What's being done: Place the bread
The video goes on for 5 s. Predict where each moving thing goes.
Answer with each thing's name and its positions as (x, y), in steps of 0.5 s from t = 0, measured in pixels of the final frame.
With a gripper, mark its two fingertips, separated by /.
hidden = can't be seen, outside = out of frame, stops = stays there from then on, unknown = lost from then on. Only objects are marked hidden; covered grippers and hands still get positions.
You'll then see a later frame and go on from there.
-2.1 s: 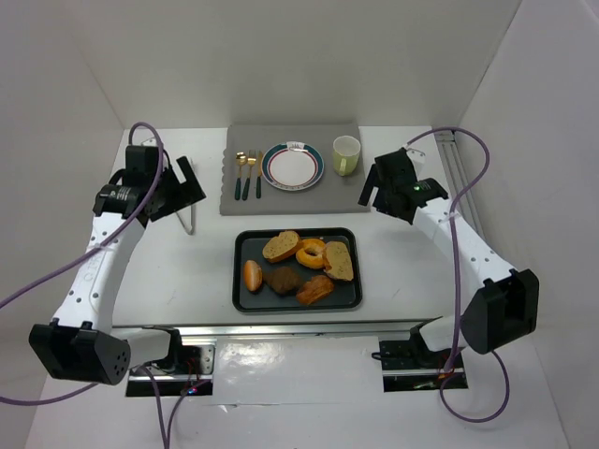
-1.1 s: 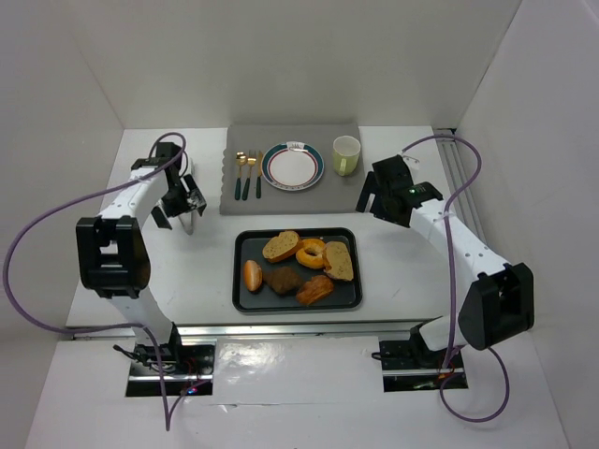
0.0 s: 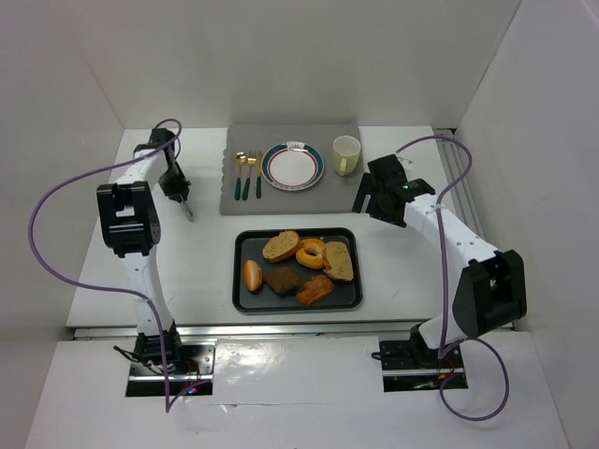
metal tongs: (179, 185) (235, 158) (286, 246) (299, 257) (303, 260) (289, 222) (273, 180) (269, 169) (298, 214) (297, 267) (296, 285)
bread slice: (338, 261) (338, 261) (338, 261) (338, 261) (338, 261) (318, 217) (297, 171) stops
robot's left gripper: (181, 200)/(184, 198) (233, 179)/(241, 179) (267, 250)/(281, 254) (281, 263)/(297, 267) (295, 268)/(301, 269) (276, 229)/(281, 229) (262, 190)/(266, 188) (258, 183)/(271, 179) (285, 204)/(296, 208) (282, 264)/(293, 276) (280, 277)/(292, 293)
robot's right gripper: (360, 210)/(390, 220) (359, 201)/(390, 211) (375, 190)/(406, 201) (378, 187)/(409, 198) (379, 189)/(410, 201) (381, 188)/(413, 200) stops

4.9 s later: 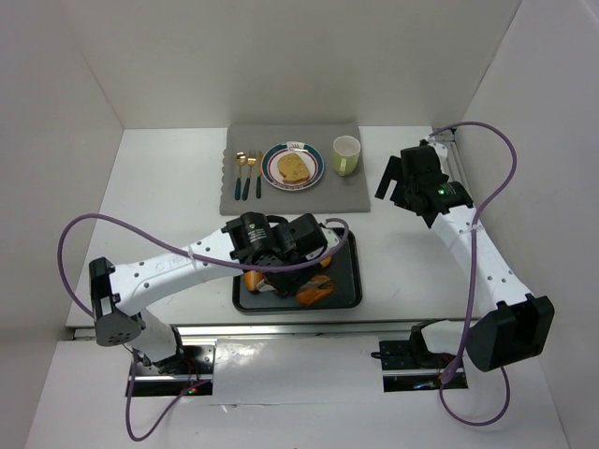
metal tongs: (295, 283) (298, 289) (301, 281) (273, 188) (262, 150) (266, 158) (280, 169) (299, 230) (303, 263) (301, 267) (310, 263)
golden-brown pastry: (314, 290) (315, 290) (322, 280) (289, 176) (273, 139) (274, 153) hidden (274, 154) stops
robot's left gripper: (279, 275)/(291, 291) (281, 284)/(292, 300) (286, 284)/(292, 291) (253, 171)/(262, 172) (256, 159)/(266, 159) (254, 168)/(271, 168) (257, 158)/(275, 159) (293, 252)/(306, 266) (286, 259)/(297, 274) (285, 271)/(292, 282) (303, 268)/(313, 281)

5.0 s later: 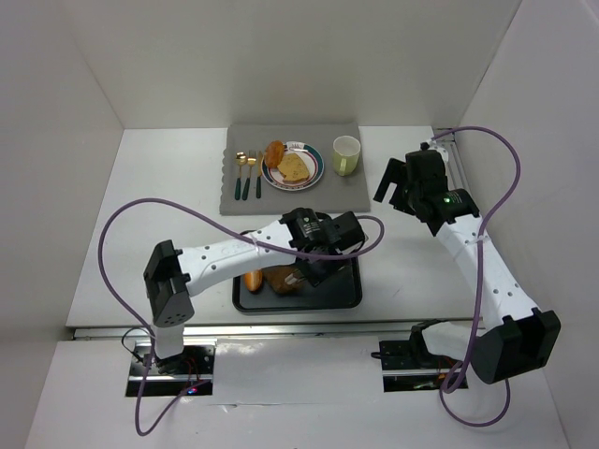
metal tongs: (310, 263) (306, 259) (309, 257) (309, 256) (309, 243) (293, 187) (291, 167) (282, 161) (231, 149) (182, 162) (190, 199)
orange bagel: hidden hidden hidden hidden (329, 228) (309, 171) (300, 157) stops
robot's left gripper: (303, 268)/(313, 281) (297, 265)/(307, 279) (298, 260)/(309, 276) (300, 264)/(306, 274) (302, 258)/(309, 267) (268, 181)/(278, 183) (282, 173)/(292, 174) (286, 174)/(301, 177) (274, 156)/(288, 157) (171, 188)/(188, 182) (168, 201)/(193, 190)

